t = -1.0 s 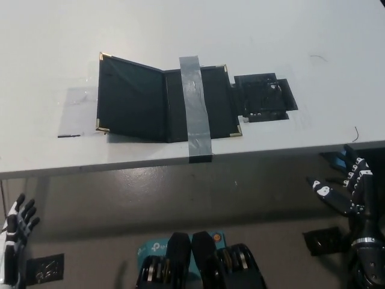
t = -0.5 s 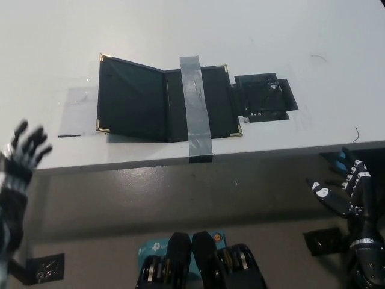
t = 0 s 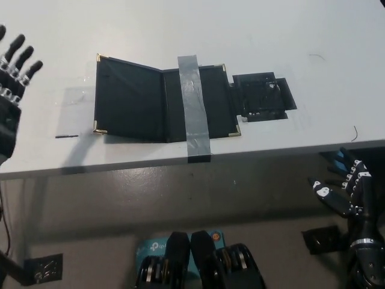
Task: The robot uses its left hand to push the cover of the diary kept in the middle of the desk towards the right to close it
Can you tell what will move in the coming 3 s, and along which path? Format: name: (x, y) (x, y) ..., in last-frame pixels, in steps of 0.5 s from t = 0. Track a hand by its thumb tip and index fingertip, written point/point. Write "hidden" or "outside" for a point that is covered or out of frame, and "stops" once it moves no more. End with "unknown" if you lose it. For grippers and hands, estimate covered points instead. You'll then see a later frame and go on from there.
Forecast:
black diary with gold corners: (167, 101) (167, 101) (167, 101) (175, 100) (191, 100) (201, 101) (202, 101)
left robot hand: (0, 51)/(2, 27) (3, 84)/(45, 84) (47, 100)/(82, 105) (91, 101)/(115, 109) (146, 95)/(165, 92) (207, 111)/(208, 99) (241, 137)/(224, 111)

